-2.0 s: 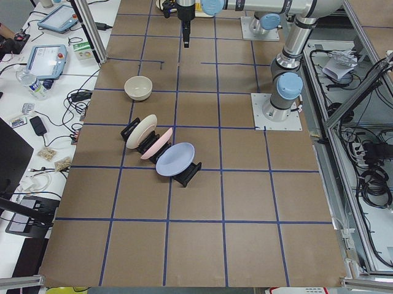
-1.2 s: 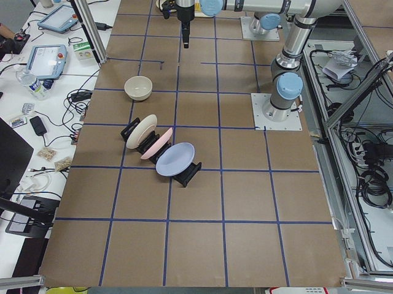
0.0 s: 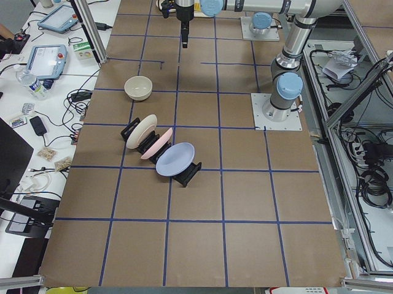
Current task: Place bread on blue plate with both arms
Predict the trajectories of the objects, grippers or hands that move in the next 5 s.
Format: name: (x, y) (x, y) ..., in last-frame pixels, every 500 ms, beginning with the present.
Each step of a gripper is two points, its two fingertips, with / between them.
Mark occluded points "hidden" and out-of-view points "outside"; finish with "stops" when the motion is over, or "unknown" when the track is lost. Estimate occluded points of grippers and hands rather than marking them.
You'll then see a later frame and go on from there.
blue plate: (176, 159) (176, 159) (176, 159) (176, 159) (176, 159) (176, 159) (182, 156) (188, 154) (192, 137) (193, 102) (184, 80)
robot's left gripper: (185, 48)/(186, 37) (184, 56)/(183, 44) (186, 97)/(178, 83) (188, 153)/(179, 137) (189, 174)/(179, 159) (190, 175)/(183, 163) (188, 170)/(188, 170) (195, 167)/(195, 167) (211, 143)/(211, 143) (203, 107)/(203, 107) (190, 76)/(190, 76)
robot's right gripper: outside outside outside (195, 2)/outside (196, 6)/outside (197, 9)/(198, 3) (197, 8)/(198, 6) (197, 2)/(197, 0) outside outside outside

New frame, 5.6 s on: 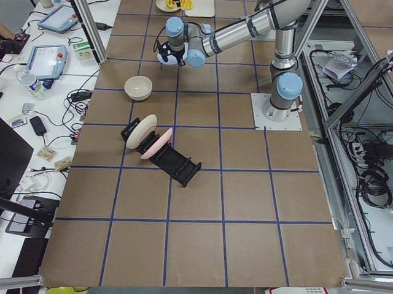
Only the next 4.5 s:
yellow ridged bread: (179, 4) (181, 12) hidden hidden hidden (179, 56) stops
robot's left gripper: (181, 64)/(181, 64) (181, 67)/(181, 67) (182, 69)/(181, 69) (178, 71)/(175, 63) (177, 61)/(174, 48) (183, 53)/(182, 41) (186, 53)/(185, 41) (183, 54)/(182, 41) (179, 53)/(179, 41) (179, 53)/(179, 41)
robot's right gripper: (180, 6)/(181, 5) (181, 16)/(181, 15) (180, 29)/(181, 27) (179, 42)/(179, 41) (178, 54)/(178, 53) (180, 58)/(180, 57) (179, 60)/(181, 53) (178, 43)/(180, 34) (182, 7)/outside outside

